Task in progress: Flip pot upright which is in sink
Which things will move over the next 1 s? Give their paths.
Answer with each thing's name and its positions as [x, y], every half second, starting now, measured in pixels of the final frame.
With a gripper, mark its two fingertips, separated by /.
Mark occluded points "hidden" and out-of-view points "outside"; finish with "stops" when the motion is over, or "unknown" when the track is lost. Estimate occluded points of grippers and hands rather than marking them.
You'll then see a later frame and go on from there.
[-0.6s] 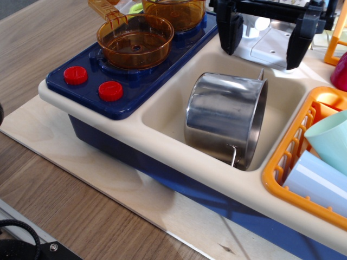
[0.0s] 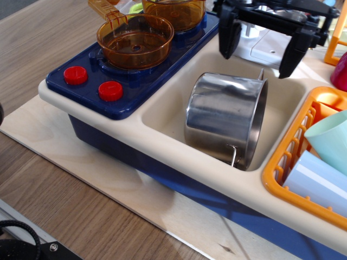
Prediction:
black robot gripper: [226, 59]/[281, 78] [232, 63]/[279, 94] [218, 74]/[262, 110]

